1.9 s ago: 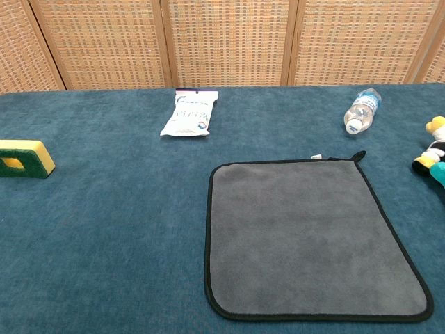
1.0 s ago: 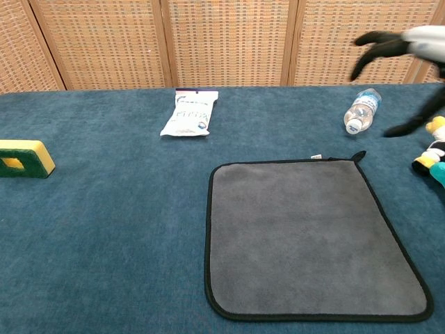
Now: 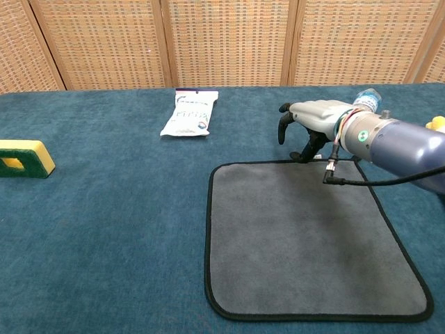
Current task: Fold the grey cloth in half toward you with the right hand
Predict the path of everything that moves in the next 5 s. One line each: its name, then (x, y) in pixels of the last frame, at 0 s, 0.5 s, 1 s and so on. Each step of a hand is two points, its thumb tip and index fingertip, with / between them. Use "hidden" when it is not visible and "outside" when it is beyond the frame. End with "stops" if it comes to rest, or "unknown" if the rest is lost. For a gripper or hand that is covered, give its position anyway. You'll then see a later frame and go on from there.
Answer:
grey and green cloth: (307, 244) (307, 244) (307, 244) (307, 244) (307, 244) (307, 246) (309, 254) (310, 260) (311, 263) (313, 267) (313, 269)
right robot hand: (291, 154)/(281, 143) (296, 163)/(286, 152) (298, 167)/(290, 158) (298, 170)/(294, 163) (298, 173)/(296, 166) (305, 186)/(303, 179) (314, 217)/(311, 210) (316, 237)/(311, 230) (328, 251)/(323, 245) (341, 273)/(336, 266) (351, 284)/(345, 277)

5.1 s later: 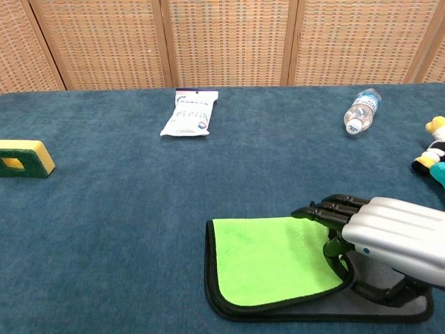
right robot hand: (353, 286)/(347, 278) (357, 306)/(307, 264) (354, 260)/(301, 207) (353, 217)/(325, 191) (349, 213)/(332, 199) (349, 223)/(336, 212) (352, 228)/(345, 219) (361, 234)/(362, 227) (391, 246)/(389, 235) (434, 281)/(431, 269) (444, 294)/(444, 282)

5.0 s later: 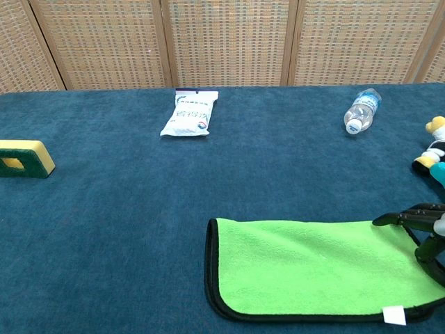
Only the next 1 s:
right robot hand: (444, 294)/(444, 282) (444, 285)/(371, 228) (444, 181)/(416, 120)

